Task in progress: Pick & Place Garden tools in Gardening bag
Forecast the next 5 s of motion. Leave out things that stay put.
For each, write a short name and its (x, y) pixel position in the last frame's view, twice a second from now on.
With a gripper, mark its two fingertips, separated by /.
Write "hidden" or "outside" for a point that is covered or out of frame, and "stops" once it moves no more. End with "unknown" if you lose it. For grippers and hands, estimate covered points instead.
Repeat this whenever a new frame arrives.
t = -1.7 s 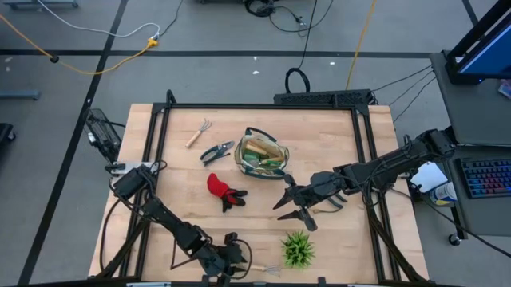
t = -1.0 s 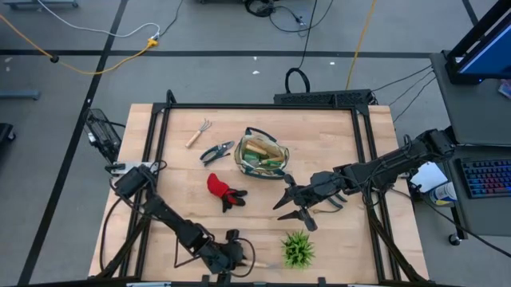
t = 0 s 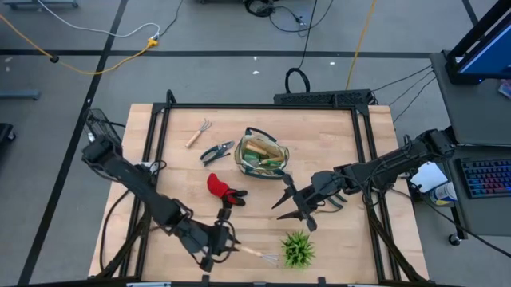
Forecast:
wooden-handled garden fork: (257, 254) (258, 232) (259, 210) (262, 191) (262, 173) (262, 157) (265, 154) (268, 152) (269, 153) (267, 156) (265, 158)
robot's left gripper: (241, 245)/(239, 250) (246, 225)/(245, 229) (243, 206)/(243, 210) (246, 187)/(246, 191) (246, 174)/(247, 178) (250, 162)/(252, 165) (253, 160)/(255, 164) (257, 157)/(260, 161) (259, 157)/(261, 161) (260, 158)/(263, 162) (258, 156)/(264, 165)
robot's right gripper: (277, 218)/(273, 209) (274, 214)/(270, 204) (271, 206)/(268, 196) (269, 192)/(269, 182) (270, 185)/(271, 175) (267, 181)/(269, 172) (265, 160)/(269, 152) (265, 148)/(268, 141) (263, 152)/(265, 147) (263, 152)/(265, 149) (263, 157)/(264, 154)

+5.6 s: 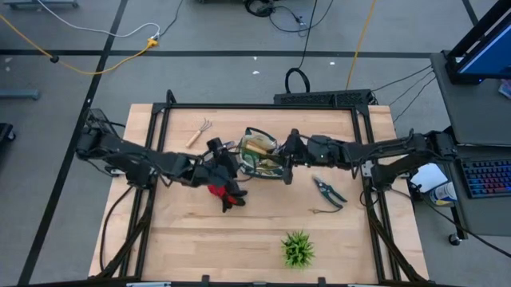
robot's left gripper: (240, 153)/(244, 162) (244, 153)/(245, 163) (255, 142)/(257, 151) (257, 143)/(257, 153) (257, 151)/(256, 159) (271, 158)/(269, 162) (276, 161)/(273, 164) (278, 162)/(276, 163) (278, 160)/(277, 160) (278, 157)/(277, 157) (273, 153)/(273, 154)
robot's right gripper: (266, 154)/(267, 152) (272, 147)/(273, 145) (274, 153)/(274, 150) (266, 159)/(265, 156) (264, 150)/(263, 148) (263, 153)/(262, 151) (262, 154)/(261, 153) (259, 153)/(258, 152) (258, 153)/(257, 152) (257, 152)/(256, 150) (257, 143)/(256, 141)

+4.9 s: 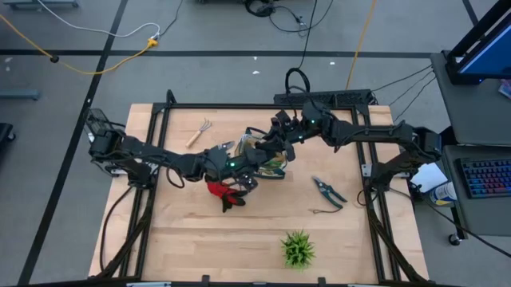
robot's left gripper: (275, 153)/(275, 155) (264, 151)/(264, 152) (253, 153)/(253, 154) (241, 156)/(241, 156) (241, 150)/(241, 150) (240, 149)/(240, 150) (240, 149)/(240, 150) (250, 159)/(250, 160) (250, 149)/(250, 149) (239, 133)/(239, 134) (212, 134)/(214, 136)
robot's right gripper: (256, 146)/(256, 144) (262, 149)/(262, 146) (267, 149)/(267, 146) (261, 156)/(261, 153) (260, 155)/(260, 152) (259, 160)/(259, 156) (261, 162)/(260, 154) (262, 154)/(261, 150) (266, 165)/(266, 165) (265, 163)/(265, 163) (259, 161)/(258, 155)

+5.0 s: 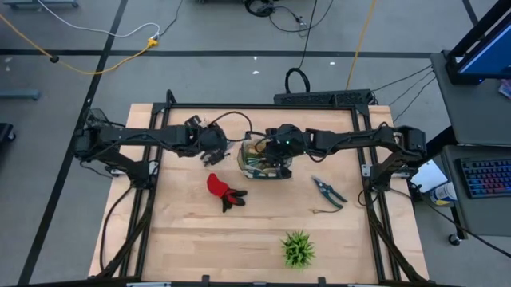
wooden-handled hand rake: (199, 133) hidden hidden hidden (199, 133) (199, 133) hidden (233, 134) (237, 140) (241, 147) (244, 153)
robot's left gripper: (212, 134)/(214, 136) (201, 127)/(207, 133) (197, 133)/(202, 139) (197, 136)/(202, 140) (190, 136)/(196, 141) (193, 139)/(195, 140) (202, 138)/(204, 140) (230, 138)/(231, 140) (235, 150)/(235, 153) (234, 158)/(234, 162) (237, 160)/(236, 164)
robot's right gripper: (259, 161)/(258, 155) (258, 160)/(257, 153) (262, 159)/(262, 151) (262, 162)/(262, 154) (261, 163)/(261, 156) (261, 163)/(261, 156) (261, 163)/(261, 156) (259, 161)/(259, 154) (252, 152)/(253, 144) (251, 156)/(250, 147) (243, 159)/(242, 150)

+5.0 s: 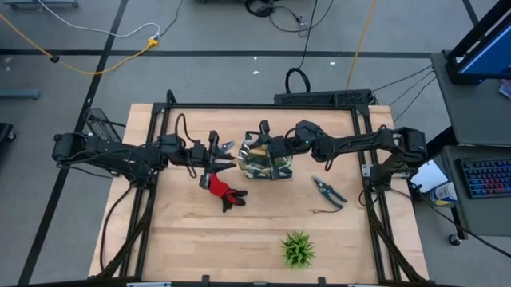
wooden-handled hand rake: (244, 153) (247, 158) (250, 163) (250, 166) (251, 166) (251, 166) (251, 166) (252, 166) (252, 164) (252, 160) (253, 154)
robot's left gripper: (237, 160)/(236, 164) (239, 165)/(238, 169) (248, 165)/(247, 169) (245, 170)/(244, 174) (246, 171)/(245, 175) (247, 170)/(245, 174) (247, 169)/(245, 173) (248, 171)/(246, 176) (249, 171)/(247, 176) (251, 166)/(249, 171) (251, 156)/(250, 164)
robot's right gripper: (243, 159)/(242, 150) (245, 165)/(242, 157) (245, 168)/(242, 160) (250, 175)/(246, 167) (249, 175)/(245, 167) (249, 175)/(245, 167) (247, 173)/(245, 169) (247, 174)/(245, 171) (247, 175)/(245, 171) (247, 168)/(246, 165) (248, 160)/(247, 157)

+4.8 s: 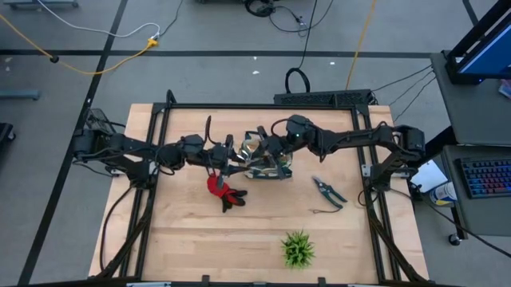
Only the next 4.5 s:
wooden-handled hand rake: (252, 157) (255, 149) (256, 144) (258, 149) (258, 152) (258, 154) (258, 155) (256, 152) stops
robot's left gripper: (251, 162)/(250, 167) (251, 147)/(251, 161) (250, 148)/(251, 161) (250, 148)/(251, 161) (249, 149)/(250, 162) (249, 150)/(250, 162) (251, 159)/(250, 172) stops
robot's right gripper: (248, 165)/(246, 161) (249, 155)/(248, 152) (257, 150)/(256, 147) (265, 158)/(265, 155) (270, 162)/(270, 158) (272, 164)/(272, 160) (272, 172)/(271, 169) (271, 164)/(271, 161) stops

